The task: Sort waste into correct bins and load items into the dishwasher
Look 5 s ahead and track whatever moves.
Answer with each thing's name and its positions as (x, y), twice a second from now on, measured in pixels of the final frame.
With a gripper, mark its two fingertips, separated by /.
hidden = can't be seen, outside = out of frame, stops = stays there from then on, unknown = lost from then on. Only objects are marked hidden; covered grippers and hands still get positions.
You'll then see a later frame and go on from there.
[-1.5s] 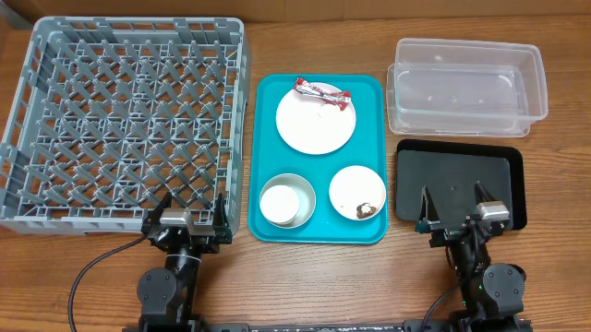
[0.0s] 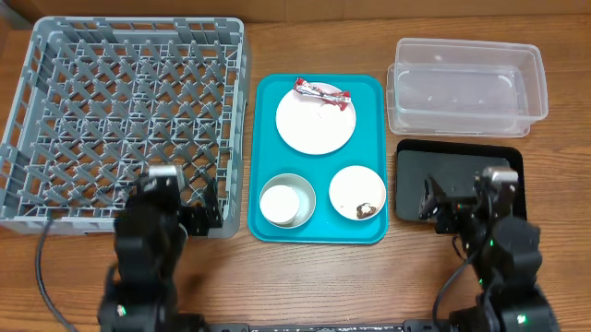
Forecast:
crumpled white napkin: (328, 112) (328, 112) (328, 112) hidden hidden hidden hidden (336, 66) hidden hidden (447, 99)
robot's left gripper: (163, 183)/(213, 180) (175, 173)/(224, 170) (177, 173)/(226, 171) (166, 176)/(216, 169) (164, 176)/(214, 169) stops
robot's right gripper: (425, 173)/(473, 174) (413, 152)/(461, 156) (396, 126)/(442, 127) (334, 98)/(377, 86) (321, 114)/(349, 105) (322, 121)/(344, 113) (334, 120)/(336, 119) (373, 59)/(375, 59) (407, 56)/(441, 61) (324, 71)/(352, 55) (309, 89)/(333, 70)

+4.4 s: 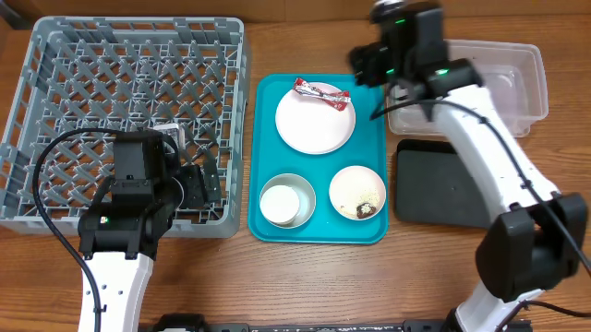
red and silver wrapper: (322, 93) (322, 93) (322, 93) (321, 92) (326, 89) (422, 85) (422, 96) hidden hidden (422, 98) (422, 98)
robot's right gripper: (342, 62)/(373, 50) (309, 86)/(334, 67) (310, 100)/(330, 84) (319, 99)/(324, 95) (325, 95)/(325, 95) (424, 67)/(431, 69) (421, 76)/(455, 87) (407, 132)/(442, 141) (338, 167)/(355, 166) (325, 176)/(340, 178) (332, 183)/(340, 185)

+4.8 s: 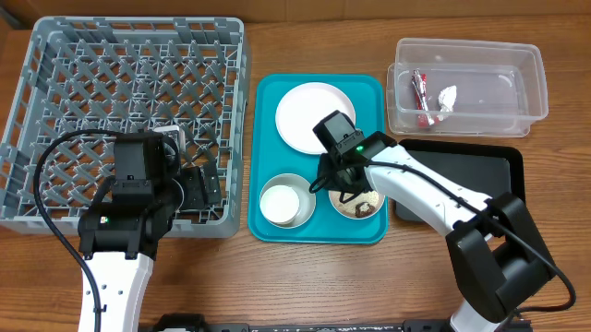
pale pink bowl: (357, 192) (361, 195) (362, 195) (367, 191) (382, 178) (419, 159) (421, 160) (430, 158) (444, 153) (450, 145) (414, 144)
white rice: (358, 197) (363, 200) (364, 199) (368, 195) (383, 182) (421, 163) (430, 170) (436, 177) (440, 185) stops
brown food scrap: (366, 210) (370, 212) (372, 210) (376, 205) (390, 191) (426, 172) (432, 177) (440, 185) (449, 195) stops
robot's right gripper: (330, 180)/(338, 181) (335, 187)/(341, 189) (338, 189)/(338, 190) (340, 188)/(340, 188) (359, 167)/(359, 167) (400, 144)/(400, 144) (414, 145)/(414, 145) (440, 146)/(440, 146) (459, 142)/(459, 142) (467, 132)/(467, 132) (426, 130)/(426, 131)

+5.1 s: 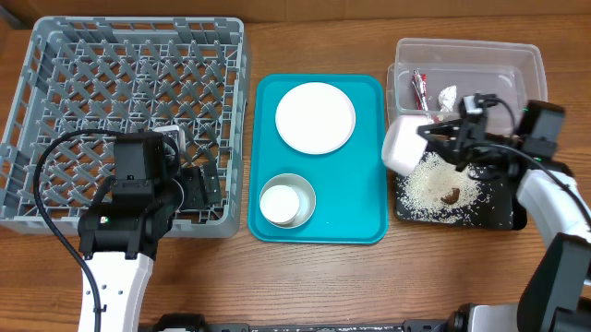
pale pink bowl: (405, 144) (358, 140) (361, 152) (349, 166) (346, 167) stops
white cup: (280, 204) (280, 204) (280, 204) (280, 204) (282, 203) (283, 202) (287, 188) (292, 154) (300, 124) (302, 111) (300, 109)
robot's left gripper: (165, 181)/(215, 174) (165, 181)/(215, 174) (165, 181)/(215, 174) (165, 181)/(215, 174) (165, 181)/(215, 174) (165, 181)/(215, 174) (165, 181)/(215, 174) (176, 171)/(224, 166) (237, 127)/(270, 133) (278, 108)/(294, 129) (299, 110)/(309, 132)
robot's right gripper: (413, 132)/(412, 132) (347, 138)/(348, 138) (346, 151)/(346, 151) (328, 175)/(328, 175) (319, 168)/(332, 164) (296, 188)/(310, 183) (303, 197)/(305, 197) (300, 167)/(301, 167) (332, 120)/(332, 120) (315, 118)/(315, 118) (314, 117)/(314, 118)

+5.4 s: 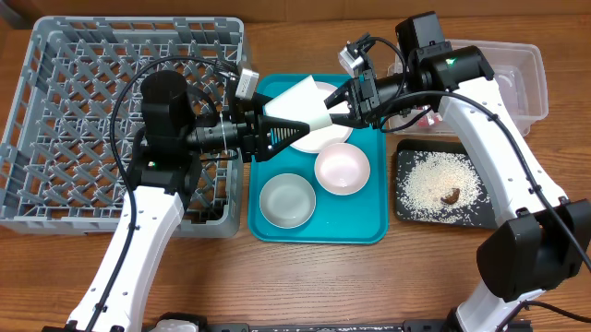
white cup: (298, 107) (245, 119) (191, 131) (143, 150) (136, 163) (146, 168) (152, 172) stops
robot's left gripper: (299, 112)/(307, 127) (278, 114)/(290, 122) (198, 141)/(215, 133) (125, 181)/(148, 164) (129, 183)/(152, 167) (132, 189)/(166, 164) (147, 157)/(187, 135) (247, 155)/(292, 158) (292, 190)/(328, 206) (307, 211)/(307, 211) (302, 189)/(302, 189)
robot's right gripper: (314, 117)/(314, 117) (335, 112)/(339, 114) (426, 119)/(434, 121) (458, 118)/(465, 121) (458, 118)/(465, 121) (458, 119)/(465, 122) (455, 120)/(468, 125) (452, 116)/(498, 136) stops

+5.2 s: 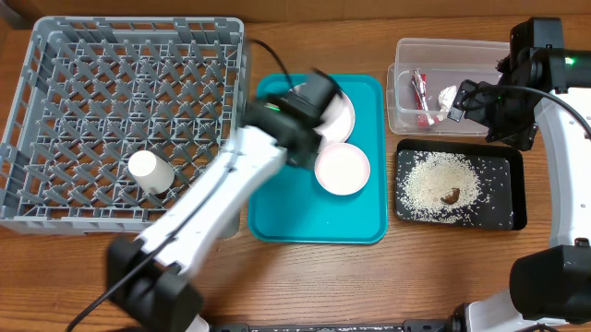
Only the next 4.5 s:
light grey bowl: hidden (197, 100) (183, 102) (180, 108) (170, 117) (164, 111) (164, 104) (163, 109) (158, 120) (154, 131)
robot's left gripper: (290, 150)/(290, 150) (216, 101)/(217, 101) (193, 99)/(193, 99) (183, 104)/(183, 104) (168, 113)/(168, 112) (168, 108)/(168, 108) (166, 99)/(166, 99) (168, 111)/(169, 110) (139, 137)/(147, 128) (123, 122)/(156, 106)

